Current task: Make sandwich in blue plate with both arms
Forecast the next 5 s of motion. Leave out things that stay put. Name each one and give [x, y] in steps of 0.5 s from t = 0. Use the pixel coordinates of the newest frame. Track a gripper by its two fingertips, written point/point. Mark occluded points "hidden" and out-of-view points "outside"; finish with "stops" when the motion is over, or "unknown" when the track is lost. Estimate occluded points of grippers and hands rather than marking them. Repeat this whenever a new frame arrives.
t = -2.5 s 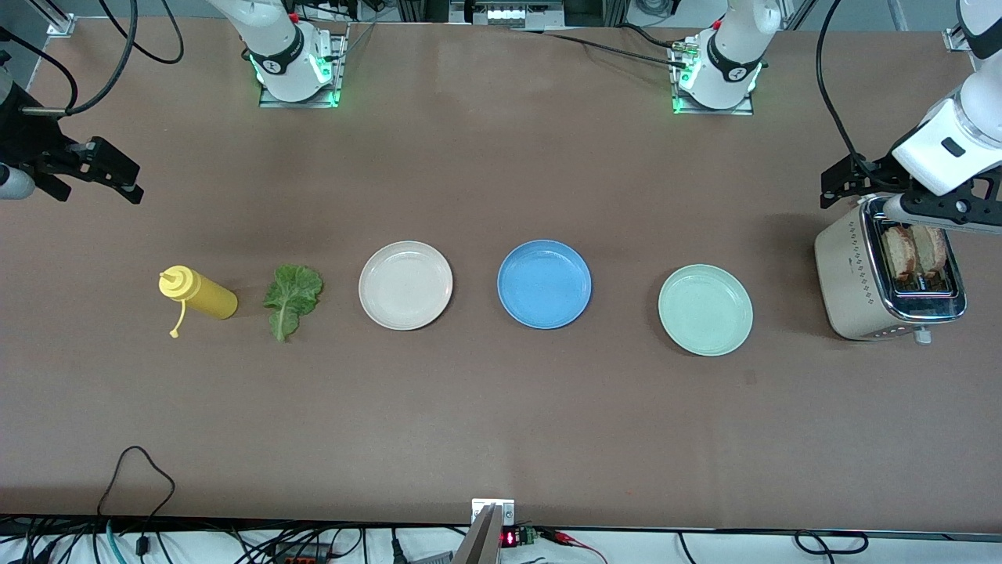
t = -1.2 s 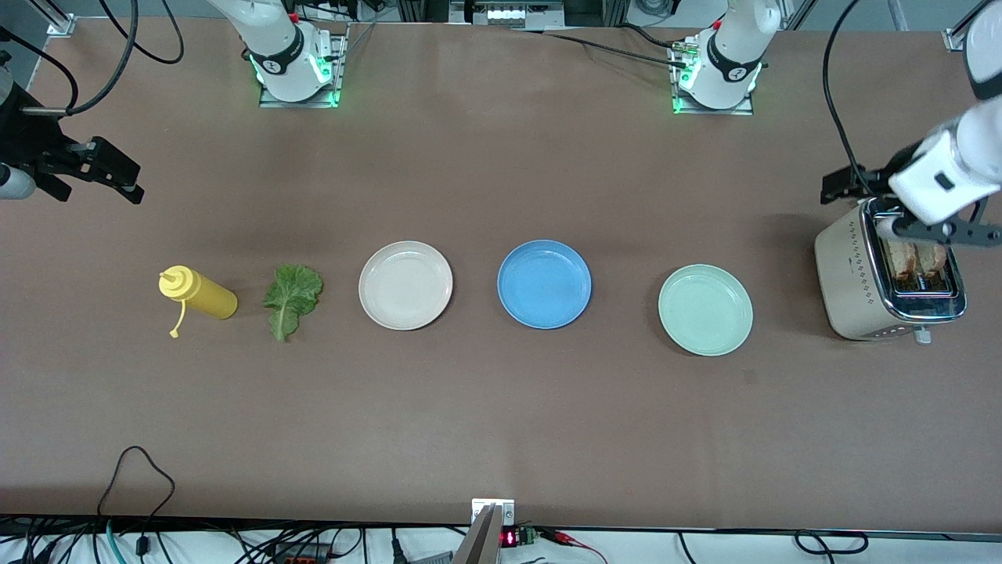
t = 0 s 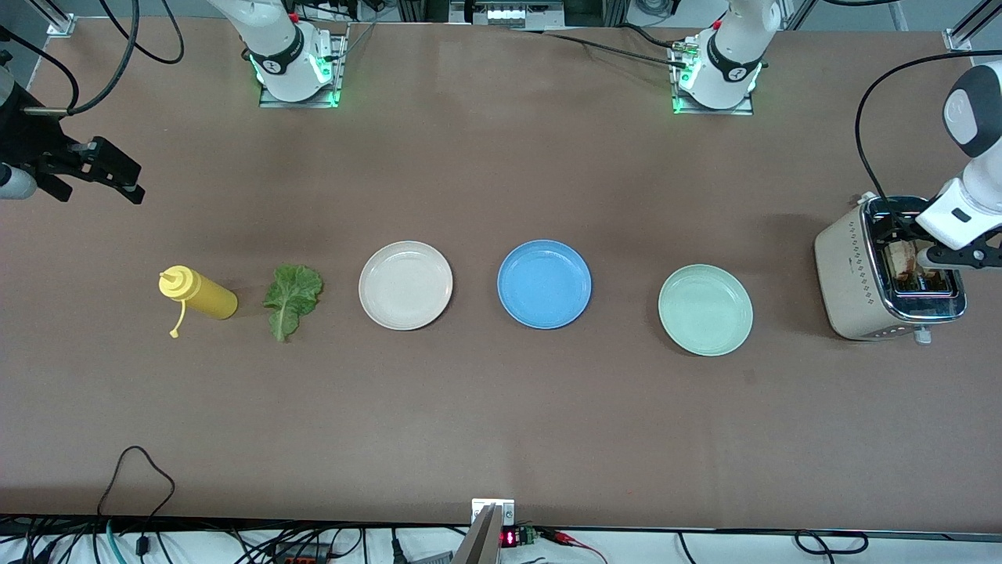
bread slice: [899, 257] [899, 257] [899, 257] [908, 252] [904, 242] [764, 238] [660, 239] [598, 261] [554, 277] [541, 277] [541, 278]
robot's left gripper: [884, 241]/[942, 243] [888, 244]/[918, 244] [899, 246]/[911, 246] [921, 236]/[927, 236] [938, 215]/[946, 216] [776, 224]/[782, 225] [661, 220]/[665, 222] [607, 274]/[609, 275] [560, 278]/[561, 279] [557, 271]/[558, 273] [552, 267]/[563, 276]
robot's right gripper: [70, 196]/[138, 199] [70, 196]/[138, 199] [70, 196]/[138, 199] [70, 196]/[137, 199] [70, 196]/[137, 199] [73, 200]/[140, 203] [142, 247]/[199, 247] [211, 284]/[260, 282] [252, 309]/[294, 305] [261, 324]/[300, 317] [260, 333]/[281, 329]

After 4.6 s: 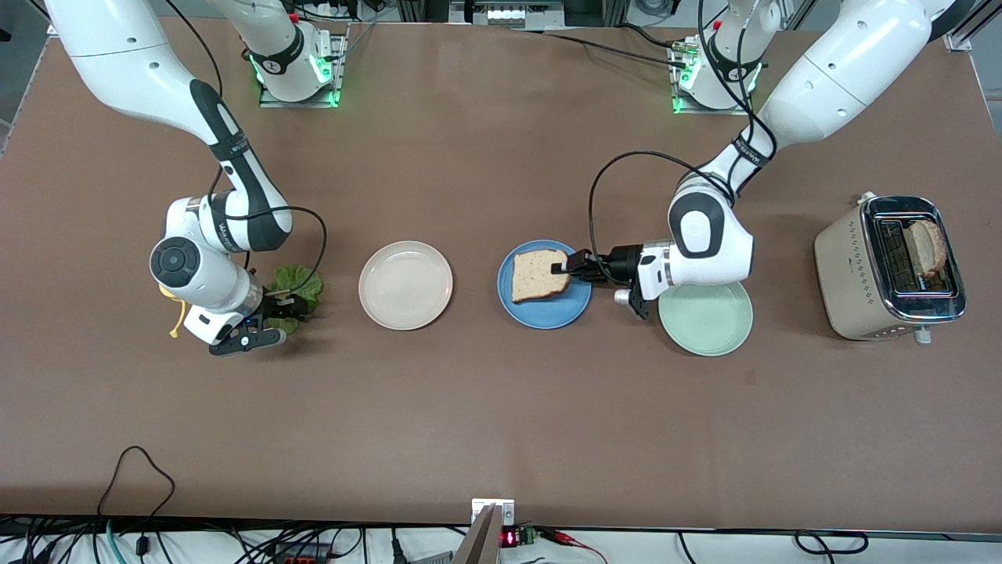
green lettuce leaf: [291, 299] [290, 298] [287, 298] [293, 283] [308, 267] [392, 259] [470, 278] [493, 284] [516, 289] [537, 294] [535, 293]
robot's left gripper: [553, 269]/[556, 271] [556, 266]/[569, 278] [590, 248]/[611, 274] [650, 242]/[677, 272] [709, 238]/[748, 266] [778, 217]/[838, 235] [839, 228]/[903, 231] [834, 207]/[899, 210] stops
robot's right gripper: [259, 327]/[297, 319] [262, 332]/[280, 328] [271, 332]/[272, 331] [266, 334]/[267, 333] [310, 300]/[311, 299] [397, 278]/[398, 277] [481, 285]/[482, 284] [548, 288]/[549, 287] [548, 297]/[550, 295] [536, 309]/[555, 286] [430, 309]/[468, 272]

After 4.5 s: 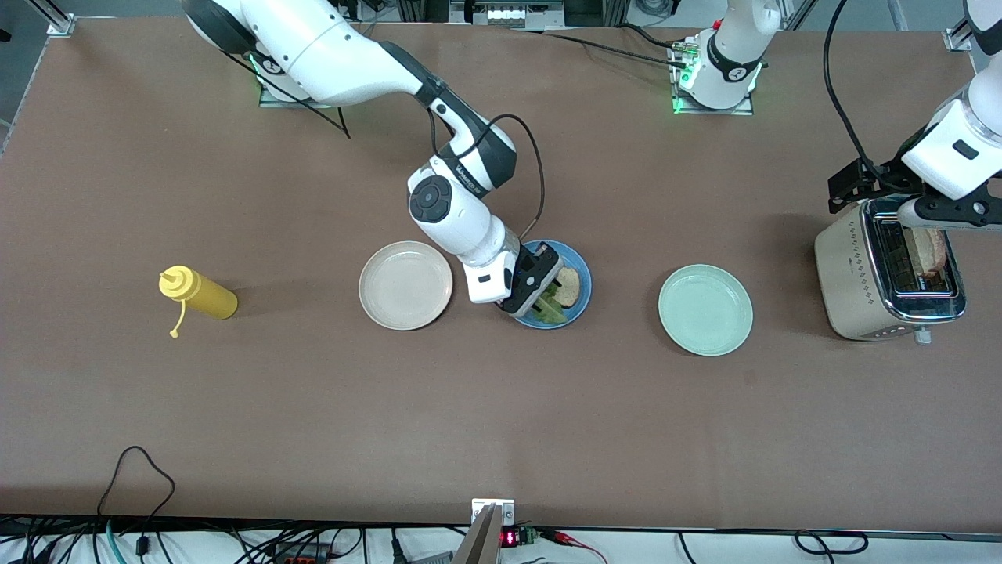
yellow mustard bottle: [200, 293] [200, 293] [200, 293] [200, 293] [200, 293] [200, 293] [200, 293] [200, 293] [201, 294] [215, 302] [263, 324]
robot's right gripper: [538, 309]/[556, 288] [439, 310]/[476, 273] [260, 331]/[295, 283] [180, 312]/[201, 259] [159, 290]/[171, 239] [159, 298]/[174, 252] [163, 299]/[178, 256] [183, 306]/[197, 264] [191, 315]/[206, 273] [209, 310]/[217, 284] [267, 339]/[271, 310]

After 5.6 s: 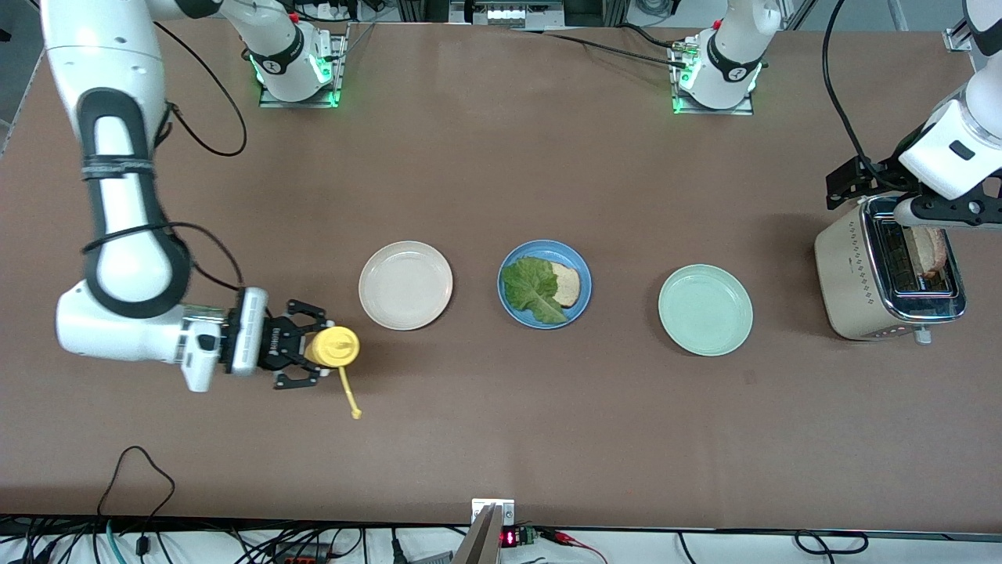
yellow mustard bottle: [333, 346] [392, 340] [420, 324] [426, 313] [446, 300] [443, 300] [425, 306] [351, 305] [303, 298] [260, 291] [226, 285]
robot's left gripper: [831, 203]/[897, 205] [830, 202]/[896, 205] [830, 202]/[896, 205] [830, 201]/[896, 204] [829, 201]/[894, 204] [828, 201]/[894, 204] [828, 201]/[894, 204] [826, 202]/[891, 205] [819, 209]/[882, 212] [863, 222]/[925, 219] [919, 256]/[981, 261]
robot's right gripper: [344, 366]/[347, 337] [401, 362]/[404, 334] [429, 342]/[430, 315] [453, 326]/[453, 302] [468, 315]/[466, 293] [468, 313]/[465, 292] [443, 326]/[444, 302] [381, 321]/[383, 292] [290, 321]/[292, 290] [239, 303]/[240, 276] [237, 296]/[238, 272]

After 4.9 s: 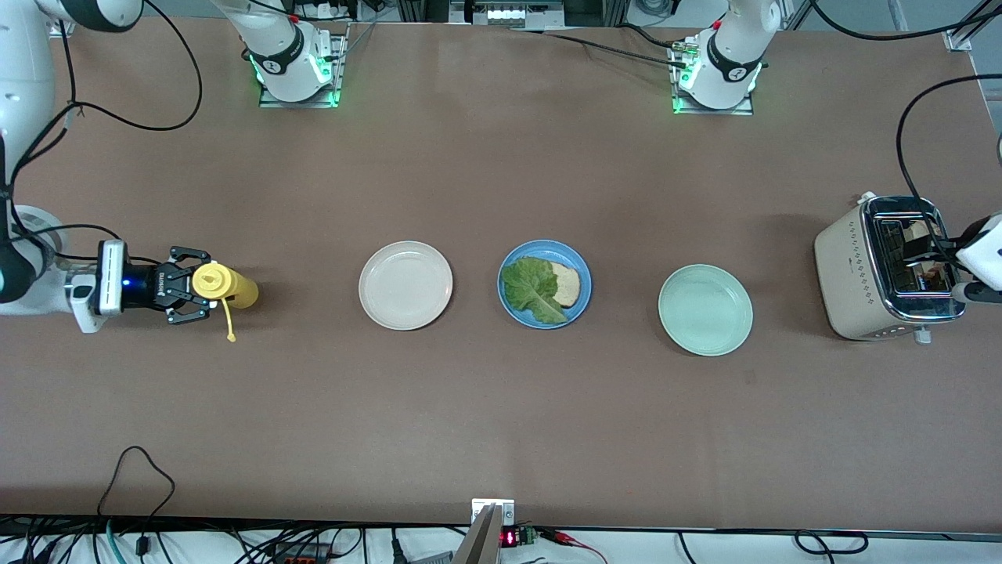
bread slice: [925, 254] [925, 254] [925, 254] [931, 254] [960, 233] [943, 235] [846, 223] [714, 211] [629, 245] [558, 274] [537, 281]
robot's left gripper: [912, 255]/[975, 259] [914, 241]/[966, 244] [921, 239]/[941, 240] [942, 240]/[948, 240] [983, 211]/[990, 212] [967, 217]/[973, 218] [865, 205]/[870, 207] [734, 201]/[737, 204] [633, 247]/[635, 248] [580, 267]/[581, 269] [558, 272]/[559, 274]
robot's right gripper: [235, 297]/[235, 273] [244, 294]/[245, 272] [240, 294]/[242, 267] [227, 301]/[231, 260] [197, 295]/[200, 254] [145, 295]/[146, 247] [96, 262]/[116, 216] [102, 249]/[144, 215] [105, 237]/[159, 213] [107, 190]/[169, 179] [92, 177]/[155, 169]

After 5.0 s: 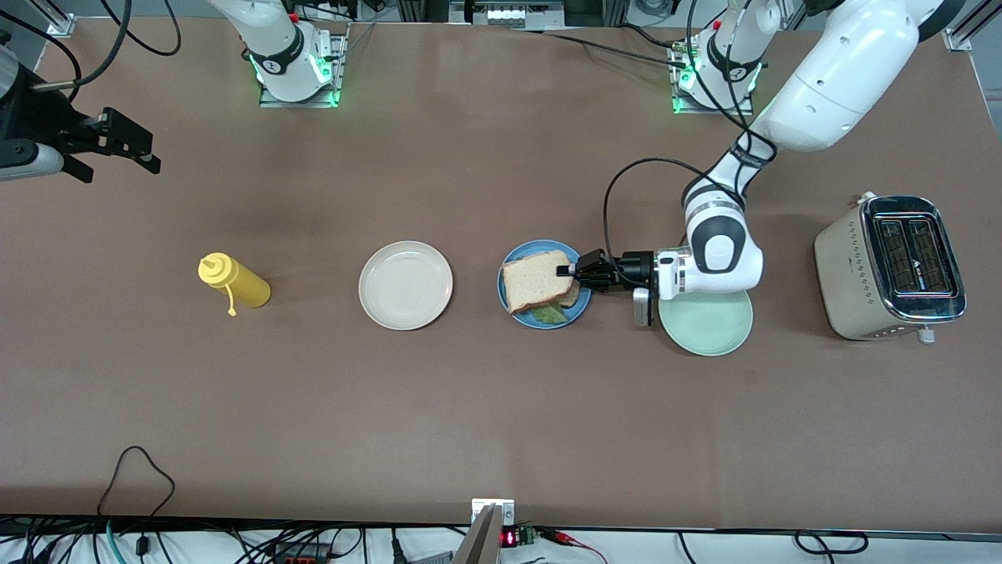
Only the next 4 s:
robot's left gripper: [559, 272]/[560, 274] [561, 267]/[569, 283] [607, 239]/[625, 267] [673, 219]/[706, 246] [740, 205]/[786, 228] [799, 182]/[861, 204] [825, 217]/[891, 225] [820, 183]/[885, 189] [817, 185]/[882, 190]
robot's right gripper: [93, 178]/[156, 169] [85, 187]/[148, 181] [74, 192]/[139, 188] stops

